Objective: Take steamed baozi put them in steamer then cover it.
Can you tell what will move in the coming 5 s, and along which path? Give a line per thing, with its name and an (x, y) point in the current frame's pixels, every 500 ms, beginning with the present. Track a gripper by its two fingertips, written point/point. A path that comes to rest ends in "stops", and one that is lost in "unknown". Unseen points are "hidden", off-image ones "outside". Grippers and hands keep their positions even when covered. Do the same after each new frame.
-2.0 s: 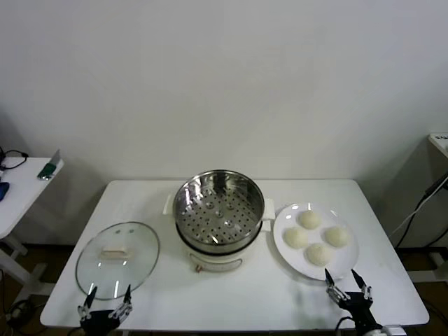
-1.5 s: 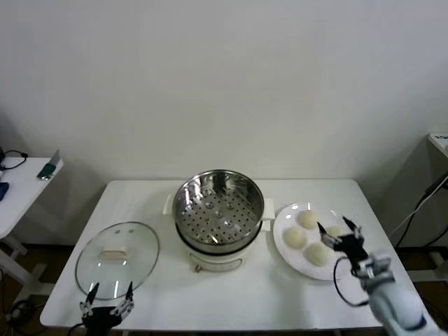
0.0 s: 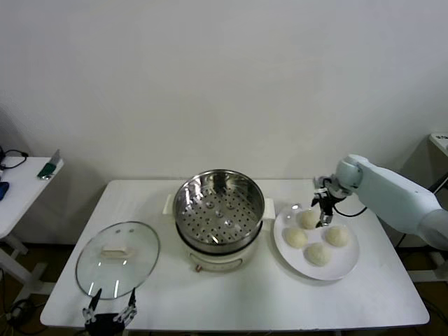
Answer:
white baozi: (309, 219) (307, 218) (305, 202) (285, 194) (254, 192) (223, 189) (221, 194) stops
white baozi: (295, 237) (295, 237) (295, 237) (295, 237) (295, 237) (295, 237) (295, 237) (295, 237) (295, 237) (295, 237) (294, 221)
robot's left gripper: (103, 287)/(136, 285) (104, 286)/(136, 284) (106, 286)/(138, 284) (105, 283)/(138, 282) (106, 281)/(139, 281) (109, 282)/(141, 282) (109, 282)/(142, 281) (111, 278)/(143, 278) (110, 279)/(143, 279) (108, 282)/(141, 282) (107, 283)/(140, 282)
robot's right gripper: (315, 209)/(319, 230) (311, 210)/(314, 227) (307, 193)/(313, 211) (262, 156)/(278, 173) (219, 178)/(241, 185) (216, 189)/(235, 194) (212, 184)/(237, 191) (281, 164)/(298, 185) (308, 210)/(315, 234) (304, 227)/(307, 250) (299, 229)/(301, 246)

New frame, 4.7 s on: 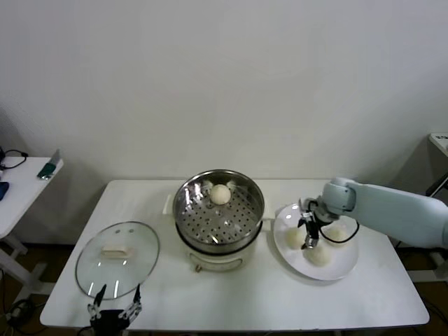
white baozi: (295, 237) (294, 209) (292, 181) (259, 192) (225, 202) (199, 211) stops
white baozi: (318, 254) (318, 254) (318, 254) (318, 254) (318, 254) (318, 254) (318, 254) (318, 254) (318, 254) (318, 253) (312, 228)
robot's left gripper: (108, 283)/(140, 282) (109, 283)/(141, 282) (112, 279)/(145, 279) (111, 278)/(144, 278) (111, 280)/(144, 279) (112, 279)/(144, 279) (114, 276)/(147, 276) stops
robot's right gripper: (301, 228)/(304, 250) (301, 222)/(304, 238) (283, 170)/(286, 187) (219, 181)/(222, 199) (203, 199)/(205, 217) (201, 197)/(205, 222) (268, 182)/(276, 208) (328, 228)/(337, 255) (326, 242)/(333, 268) (320, 244)/(324, 267) (315, 221)/(322, 242)

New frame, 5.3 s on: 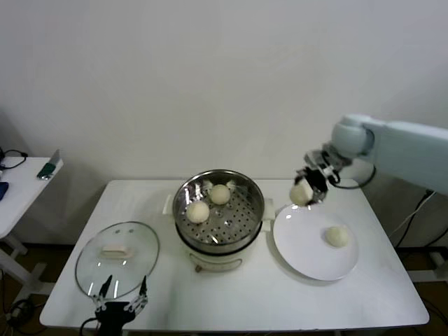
white baozi: (302, 193) (232, 203) (216, 234) stops
white baozi: (337, 236) (337, 236) (337, 236) (337, 236) (337, 236) (337, 236) (337, 236) (337, 236) (324, 218) (289, 171) (243, 193)
robot's left gripper: (114, 273)/(147, 274) (110, 273)/(143, 273) (108, 274)/(142, 273) (109, 275)/(142, 274) (111, 273)/(145, 274) (111, 272)/(144, 272) (109, 274)/(143, 275) (109, 277)/(142, 277) (110, 275)/(144, 275) (109, 270)/(143, 270) (106, 267)/(139, 267)
robot's right gripper: (287, 181)/(300, 201) (218, 206)/(243, 216) (208, 231)/(232, 236) (207, 229)/(235, 234) (269, 178)/(291, 195) (336, 197)/(349, 220) (343, 221)/(351, 244) (338, 227)/(344, 249) (337, 216)/(342, 236) (284, 164)/(289, 185) (245, 187)/(251, 209)

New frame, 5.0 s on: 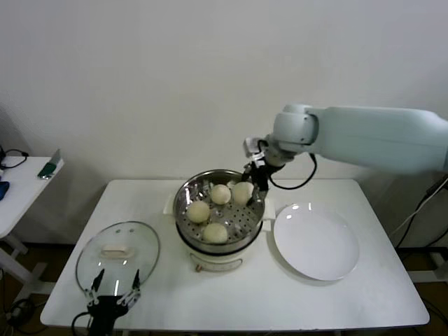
white baozi: (243, 193) (241, 209) stops
robot's left gripper: (106, 267)/(139, 267) (104, 266)/(138, 266) (103, 266)/(137, 266) (95, 256)/(130, 256) (81, 235)/(118, 237) (62, 224)/(97, 232) (87, 229)/(105, 242) (100, 241)/(109, 256) (104, 239)/(111, 254) (110, 236)/(114, 246) (111, 240)/(112, 241)
robot's right gripper: (245, 187)/(251, 209) (244, 200)/(249, 221) (240, 194)/(247, 218) (243, 148)/(236, 173) (292, 138)/(272, 154) (334, 200)/(310, 208) (349, 235)/(322, 240) (357, 247)/(330, 250) (360, 251)/(333, 253) stops

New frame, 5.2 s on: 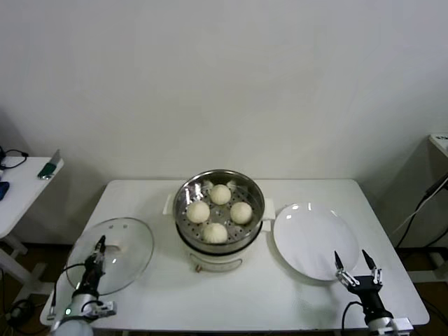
glass lid: (110, 255) (100, 218) (147, 204) (198, 200) (212, 202) (216, 205) stops
robot's left gripper: (106, 235)/(107, 237) (89, 196)/(91, 198) (133, 178)/(134, 180) (191, 173)/(192, 175) (215, 176)/(215, 178) (214, 179)/(214, 181) (212, 182)/(212, 184) (214, 185)/(215, 192) (199, 174)/(209, 194) (141, 171)/(170, 186) (95, 207)/(129, 210)
robot's right gripper: (360, 252)/(332, 254) (362, 253)/(334, 254) (361, 252)/(332, 254) (365, 250)/(336, 250) (368, 250)/(339, 249) (370, 251)/(342, 250) (372, 251)/(343, 249) (370, 250)/(341, 249) (367, 248)/(338, 248) (359, 241)/(331, 241) (352, 238)/(324, 239)

